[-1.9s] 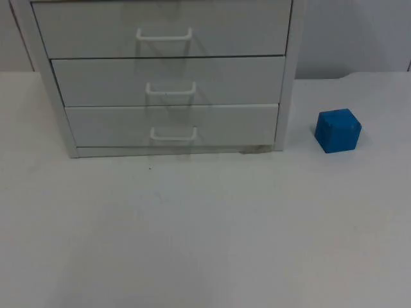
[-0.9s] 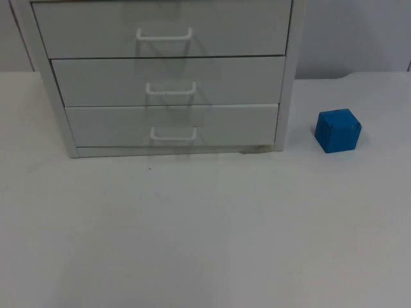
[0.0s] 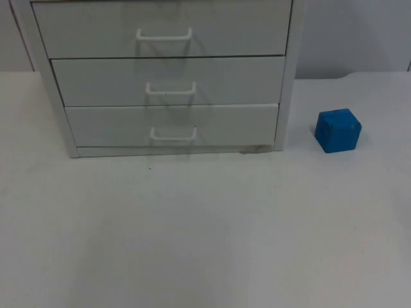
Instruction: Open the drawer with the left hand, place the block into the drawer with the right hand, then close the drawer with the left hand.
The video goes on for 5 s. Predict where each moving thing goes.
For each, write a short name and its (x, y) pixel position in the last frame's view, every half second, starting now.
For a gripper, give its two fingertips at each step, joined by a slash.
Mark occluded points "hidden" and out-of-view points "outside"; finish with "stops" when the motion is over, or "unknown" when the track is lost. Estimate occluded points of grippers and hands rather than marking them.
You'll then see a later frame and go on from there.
white drawer with handle: (172, 126) (172, 126) (172, 126) (172, 126) (172, 126) (172, 126) (172, 126) (172, 126) (171, 140) (170, 161) (170, 165)
robot's left gripper: outside outside outside/(5, 158) (88, 149)/(97, 208) (145, 142)/(144, 192) (177, 145)/(174, 186) (175, 141)/(176, 179) (174, 145)/(175, 170) (175, 168)/(175, 171) (168, 236)/(168, 240) (171, 231)/(169, 257)

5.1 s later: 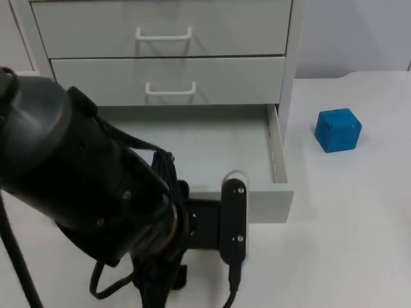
blue block: (338, 130) (338, 130) (338, 130) (338, 130) (338, 130) (338, 130) (338, 130) (338, 130) (338, 130) (340, 127) (350, 119)
robot's left gripper: (174, 223)/(171, 264) (207, 183)/(225, 243) (116, 125)/(161, 158) outside/(14, 85) outside outside outside outside outside outside outside
robot's right gripper: outside outside outside outside outside outside outside outside (356, 119)/(406, 111) (331, 137)/(365, 132) (354, 91)/(380, 86)

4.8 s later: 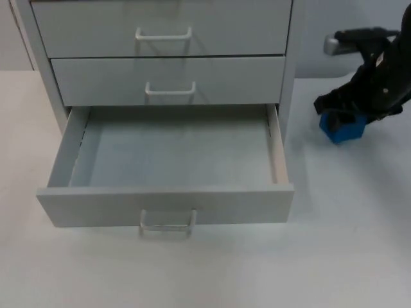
blue block: (344, 122) (359, 115) (375, 107) (338, 116) (265, 134) (207, 149) (206, 153) stops
robot's right gripper: (339, 126)/(364, 122) (390, 72)/outside outside (303, 114)/(338, 107) (211, 128)/(242, 122) (193, 160)/(222, 153) (176, 113)/(224, 105) (228, 154)/(280, 137) (265, 160)/(315, 147) outside outside

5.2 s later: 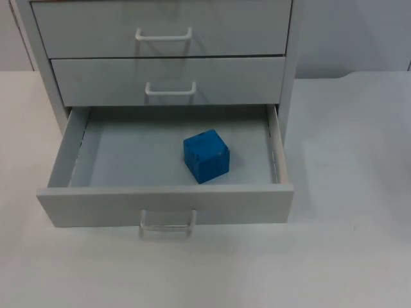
white drawer with handle: (170, 165) (170, 165) (170, 165) (170, 165) (170, 165) (170, 165) (169, 147) (172, 126) stops
blue block: (206, 156) (206, 156) (206, 156) (206, 156) hidden (206, 156) (204, 130) hidden hidden hidden hidden
robot's left gripper: outside outside (57, 144)/(57, 144) (146, 192)/(146, 193) (170, 214)/(170, 215) (174, 210)/(174, 211) (166, 171)/(166, 171) (144, 129)/(145, 129) (147, 146)/(147, 146) (127, 165)/(127, 165) (53, 115)/(53, 116)

